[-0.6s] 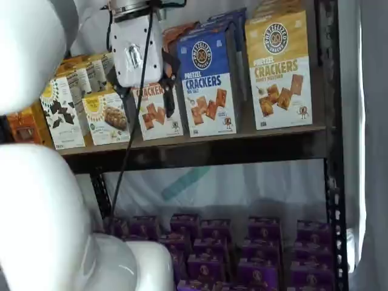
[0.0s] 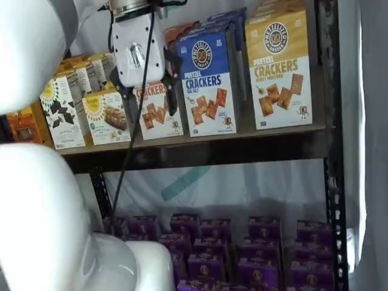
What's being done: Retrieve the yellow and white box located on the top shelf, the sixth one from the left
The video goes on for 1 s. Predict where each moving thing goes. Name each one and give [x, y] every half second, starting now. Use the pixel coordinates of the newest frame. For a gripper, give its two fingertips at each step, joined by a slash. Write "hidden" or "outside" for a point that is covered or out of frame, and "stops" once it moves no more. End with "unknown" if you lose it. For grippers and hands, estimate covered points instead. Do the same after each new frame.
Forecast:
gripper: [137, 118]/[172, 113] [163, 110]/[198, 102] [190, 106]/[226, 97]

